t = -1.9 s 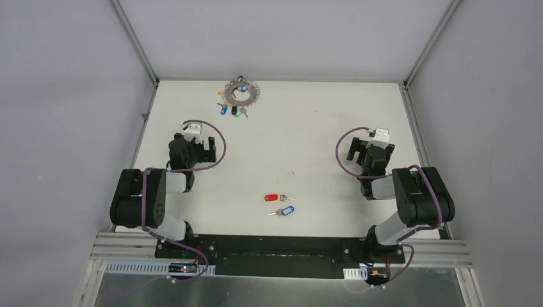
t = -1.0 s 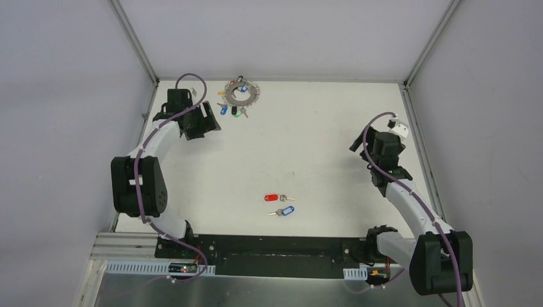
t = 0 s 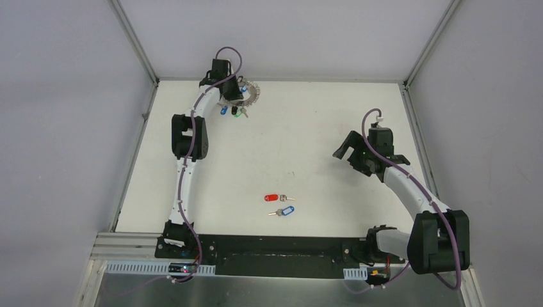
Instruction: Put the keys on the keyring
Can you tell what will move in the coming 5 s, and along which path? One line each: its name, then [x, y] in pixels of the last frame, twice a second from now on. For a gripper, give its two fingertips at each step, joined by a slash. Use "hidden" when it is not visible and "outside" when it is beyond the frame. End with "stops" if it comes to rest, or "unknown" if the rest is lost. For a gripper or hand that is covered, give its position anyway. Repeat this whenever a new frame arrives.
large metal keyring with tagged keys: [242, 94] [243, 102] [244, 124] [241, 152] [238, 171] [238, 171] [241, 171] [256, 169] [273, 168] [294, 169] [294, 169]
robot's left gripper: [243, 97]/[243, 97] [244, 100]/[244, 100] [244, 131]/[244, 131] [236, 172]/[236, 172] [219, 175]/[230, 170] [212, 183]/[229, 174] [214, 182]/[230, 173] [221, 179]/[237, 169] [227, 178]/[242, 168] [220, 172]/[239, 162] [238, 193]/[253, 181]
robot's right gripper: [335, 154]/[353, 166] [332, 158]/[350, 170] [328, 155]/[346, 167] [326, 157]/[344, 168] [309, 163]/[327, 172] [259, 166]/[271, 169] [253, 170]/[255, 170] [261, 168]/[261, 168] [298, 166]/[298, 166] [311, 161]/[321, 167] [312, 168]/[324, 175]

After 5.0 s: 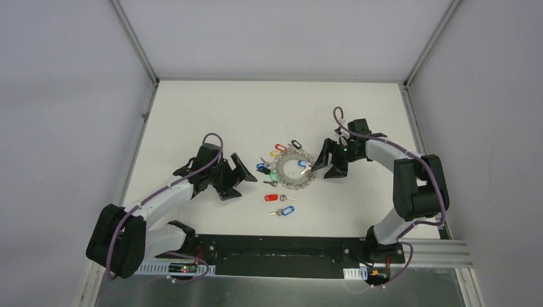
robot's left gripper: [240, 194]/[255, 182] [268, 184]/[283, 178] [268, 180]/[284, 175] [261, 184]/[276, 177] [264, 188]/[278, 180] [264, 187]/[278, 180] [265, 187]/[278, 179] [264, 186]/[278, 179] stops
robot's right gripper: [312, 169]/[323, 176] [310, 173]/[316, 178] [306, 170]/[310, 174] [308, 164]/[313, 168] [304, 182]/[307, 184] [301, 175]/[305, 177] [299, 174]/[304, 176] [295, 177]/[300, 178] [299, 176]/[304, 177] [305, 177]/[307, 177] [303, 179]/[304, 179]

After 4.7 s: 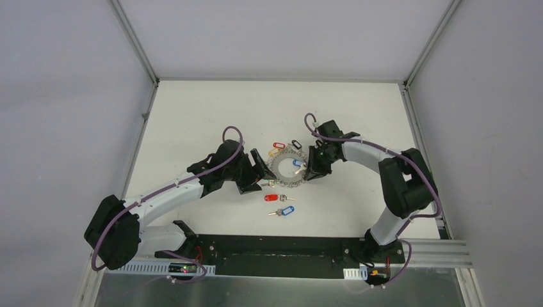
robot's right gripper: [305, 178]/[307, 178] [302, 178]/[302, 178] [301, 178]/[302, 178] [300, 177]/[301, 177] [299, 178]/[304, 179] [299, 174]/[305, 176] [292, 175]/[297, 176] [281, 181]/[286, 181] [283, 185]/[288, 184] [284, 184]/[288, 182] [286, 182]/[287, 181]

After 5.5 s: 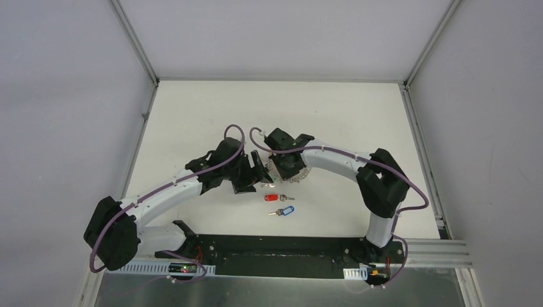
large metal keyring with tagged keys: [289, 165] [293, 159] [294, 161] [290, 163] [285, 169] [284, 165] [284, 162] [283, 170] stops
robot's left gripper: [255, 189]/[271, 183] [251, 169]/[268, 168] [255, 149]/[269, 159] [267, 142]/[276, 158] [273, 150]/[277, 159] [283, 155]/[283, 155] [282, 156]/[283, 159] [273, 151]/[277, 158] [277, 152]/[280, 159] stops
robot's right gripper: [286, 177]/[286, 177] [291, 154]/[291, 154] [296, 143]/[296, 143] [293, 153]/[293, 153] [287, 153]/[287, 153] [283, 149]/[283, 149] [281, 142]/[281, 142] [281, 151]/[281, 151] stops

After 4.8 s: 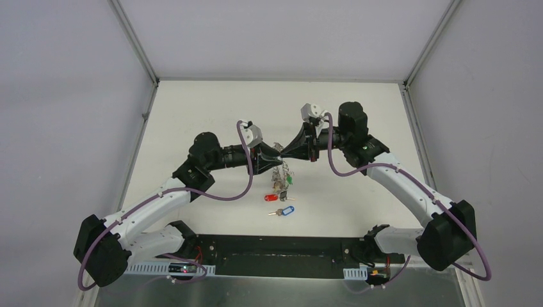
robot's left gripper: [280, 153]/[282, 159] [281, 155]/[281, 155] [280, 153]/[280, 153] [280, 154]/[280, 154] [279, 150]/[282, 156] [283, 153]/[284, 155] [286, 156]/[286, 156] [281, 157]/[281, 157] [271, 155]/[271, 155] [276, 151]/[276, 151] [277, 149]/[277, 149]
robot's right gripper: [280, 154]/[280, 154] [280, 154]/[280, 154] [280, 154]/[280, 152] [281, 153]/[281, 153] [283, 153]/[283, 153] [284, 155]/[284, 155] [284, 156]/[284, 156] [290, 163]/[291, 141] [293, 167]/[293, 143] [288, 160]/[287, 147] [282, 156]/[282, 148]

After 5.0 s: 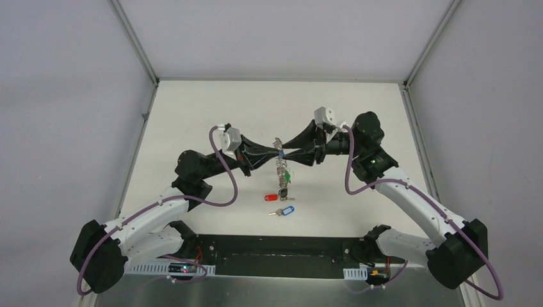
large metal keyring with tagged keys: [282, 166] [277, 167] [280, 167] [279, 165] [282, 167] [283, 171] [283, 176] [281, 179] [279, 180] [282, 170] [280, 171]
robot's left gripper: [278, 150]/[278, 150] [277, 149]/[277, 149] [275, 145]/[278, 155] [259, 148]/[265, 166] [270, 151]/[272, 160] [277, 150]/[279, 159] [282, 156]/[283, 159] [284, 160]/[284, 160] [279, 163]/[279, 163] [277, 154]/[277, 154] [278, 154]/[278, 154]
robot's right gripper: [282, 156]/[282, 148] [280, 153]/[280, 150] [279, 151]/[279, 151] [280, 158]/[280, 158] [285, 155]/[285, 155] [286, 161]/[286, 161] [285, 162]/[285, 162] [285, 162]/[285, 162] [287, 165]/[289, 148] [287, 159]/[288, 146] [282, 158]/[282, 153]

